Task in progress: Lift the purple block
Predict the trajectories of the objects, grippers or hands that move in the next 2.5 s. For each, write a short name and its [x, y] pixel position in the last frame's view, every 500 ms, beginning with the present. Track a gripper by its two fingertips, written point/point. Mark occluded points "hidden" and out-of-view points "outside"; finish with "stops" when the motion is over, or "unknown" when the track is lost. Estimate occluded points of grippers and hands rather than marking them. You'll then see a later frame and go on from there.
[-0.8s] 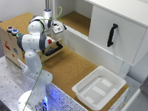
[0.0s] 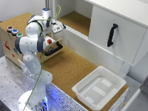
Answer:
gripper: [52, 34]/[46, 37] [48, 32]/[41, 35] [41, 35]/[34, 37] [36, 39]/[29, 42] [38, 43]/[31, 45] [39, 44]/[31, 46]

